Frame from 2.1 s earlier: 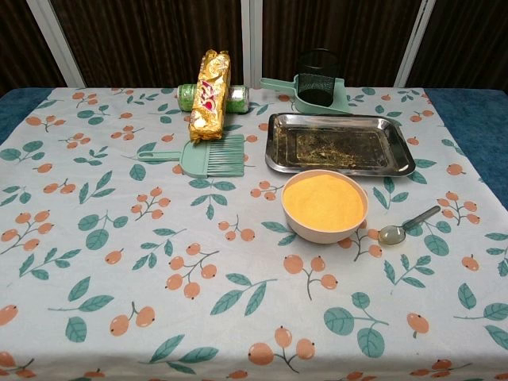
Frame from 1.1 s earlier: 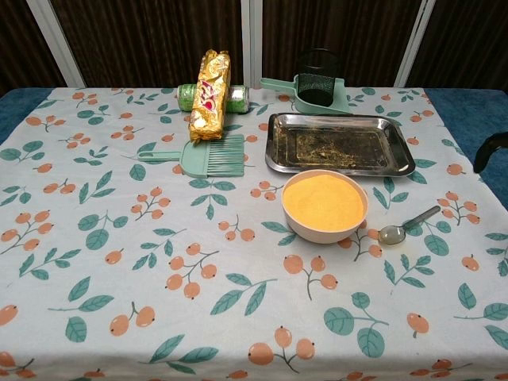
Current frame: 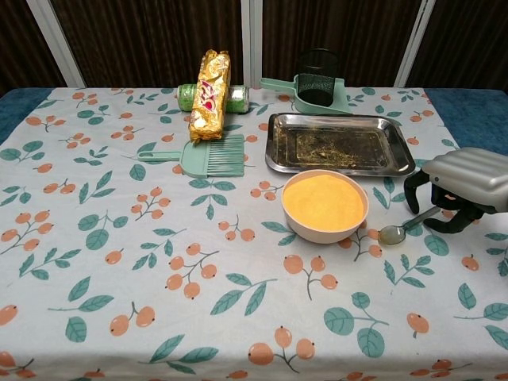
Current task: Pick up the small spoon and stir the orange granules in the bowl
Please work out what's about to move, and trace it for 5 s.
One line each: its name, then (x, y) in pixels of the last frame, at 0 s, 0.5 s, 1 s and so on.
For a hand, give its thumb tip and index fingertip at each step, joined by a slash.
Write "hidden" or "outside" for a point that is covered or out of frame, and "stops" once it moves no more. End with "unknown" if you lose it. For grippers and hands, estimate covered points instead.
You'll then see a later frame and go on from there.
small translucent spoon: (407, 226) (406, 226) (391, 201) (350, 180) (326, 191) (325, 195) (322, 196) (323, 198) (329, 182) (341, 156) (342, 169)
five-fingered robot hand: (425, 221)/(416, 213) (421, 222)/(418, 217) (408, 195)/(402, 188) (368, 174)/(361, 167) (348, 184)/(336, 173) (346, 189)/(333, 175) (338, 186)/(330, 179) (338, 188)/(331, 182) (344, 170)/(337, 166) (356, 140)/(349, 136) (354, 152)/(343, 149)

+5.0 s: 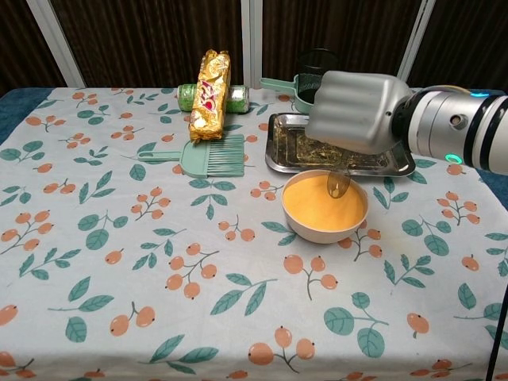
small translucent spoon: (342, 169) (330, 183) (334, 173) (329, 187) (329, 190) (334, 181) (325, 189) (325, 178) (320, 178) (327, 165) (327, 146)
five-fingered robot hand: (354, 152)/(343, 149) (343, 167)/(331, 164) (351, 156)/(340, 151) (342, 171)/(331, 167) (343, 175)/(333, 170) (352, 167)/(344, 162) (338, 171)/(327, 167) (336, 161)/(324, 158) (332, 160)/(320, 157) (338, 149)/(327, 146) (340, 130)/(328, 126)

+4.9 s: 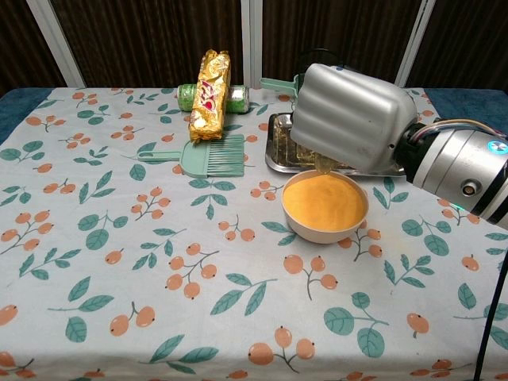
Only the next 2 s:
small translucent spoon: (327, 148) (327, 134) (340, 127) (337, 143) (336, 147)
five-fingered robot hand: (340, 133)/(328, 129) (342, 118)/(331, 114) (360, 116)/(353, 111) (365, 143)/(352, 123) (414, 114)/(400, 90)

